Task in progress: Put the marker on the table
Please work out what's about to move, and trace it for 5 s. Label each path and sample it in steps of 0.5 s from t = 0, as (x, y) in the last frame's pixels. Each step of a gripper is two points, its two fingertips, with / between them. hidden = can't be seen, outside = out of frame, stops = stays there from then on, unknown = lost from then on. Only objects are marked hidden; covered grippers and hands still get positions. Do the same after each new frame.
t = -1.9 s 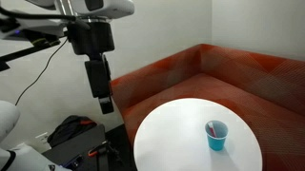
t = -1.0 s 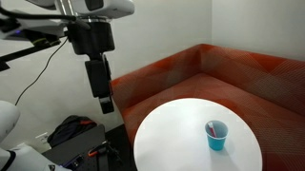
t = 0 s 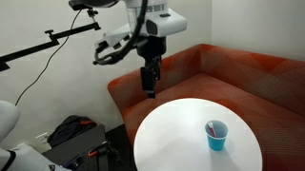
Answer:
gripper: (154, 97)/(158, 80) (168, 99)/(172, 82) (173, 98)/(181, 80) (180, 102)/(191, 85) (187, 109)/(199, 93) (194, 116)/(206, 100) (196, 119)/(208, 103) (201, 126)/(212, 110) (204, 129)/(214, 115) (206, 130)/(214, 119) (209, 129)/(216, 120)

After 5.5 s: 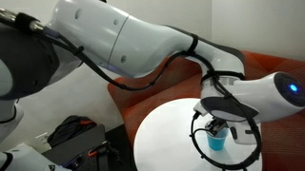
red and white marker: (213, 132) (213, 132) (213, 132) (214, 132) (215, 132) (216, 130) (213, 123) (202, 112) (192, 102) (188, 100) (190, 104)
gripper: (208, 129)/(215, 120) (209, 130)/(216, 122) (210, 128)/(216, 121) (209, 130)/(214, 124) (211, 130)/(213, 127) (214, 126)/(216, 123) (210, 115)/(213, 112) (194, 100)/(195, 96) (179, 93)/(180, 90) (181, 97)/(181, 94) (180, 100)/(181, 98)

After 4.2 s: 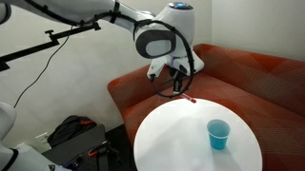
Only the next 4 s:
red and white marker: (187, 97) (189, 102) (191, 106) (193, 110) (193, 116) (193, 119) stops
gripper: (178, 95)/(179, 92) (182, 99)/(182, 96) (180, 101)/(181, 99) (185, 107)/(186, 105) (186, 112)/(187, 110) (186, 113)/(188, 109) (185, 110)/(190, 100) (183, 97)/(189, 86) (180, 92)/(186, 81)

